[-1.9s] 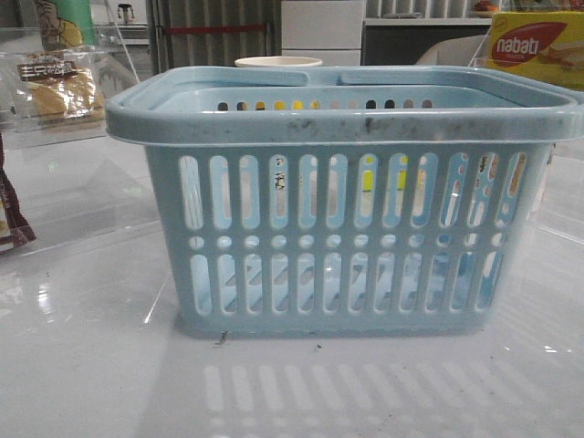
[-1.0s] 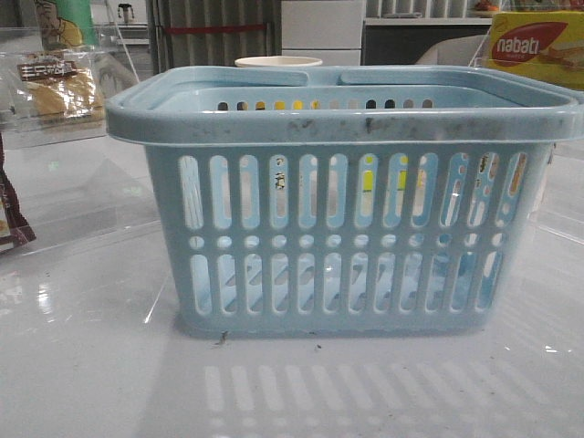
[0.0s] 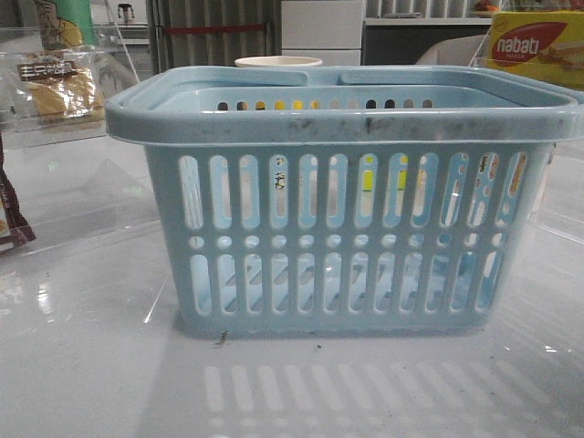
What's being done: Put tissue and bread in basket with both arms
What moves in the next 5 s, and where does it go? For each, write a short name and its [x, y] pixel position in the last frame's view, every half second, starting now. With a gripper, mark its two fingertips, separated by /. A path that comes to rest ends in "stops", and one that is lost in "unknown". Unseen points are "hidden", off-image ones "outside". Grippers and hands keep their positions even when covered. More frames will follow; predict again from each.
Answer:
black tissue pack: hidden hidden hidden hidden hidden hidden hidden [410, 80] [377, 191] [388, 245] [388, 245]
right gripper: outside outside outside outside outside outside outside [393, 63]/[446, 67] [387, 81]/[459, 79] [484, 12]/[571, 14] outside

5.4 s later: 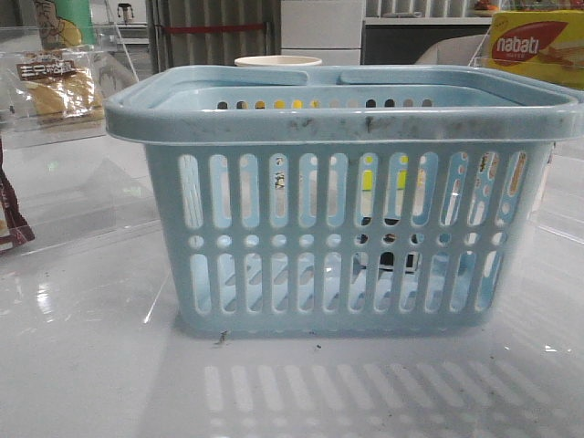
bread in clear wrapper: [57, 88] [57, 88] [59, 88] [69, 88] [71, 49] hidden [263, 35] [256, 94] [248, 156] [241, 217] [241, 219]
left gripper: outside [47, 78]/[0, 78] [66, 89]/[8, 90] [71, 99]/[26, 99] outside outside [239, 13]/[224, 11] outside outside outside outside

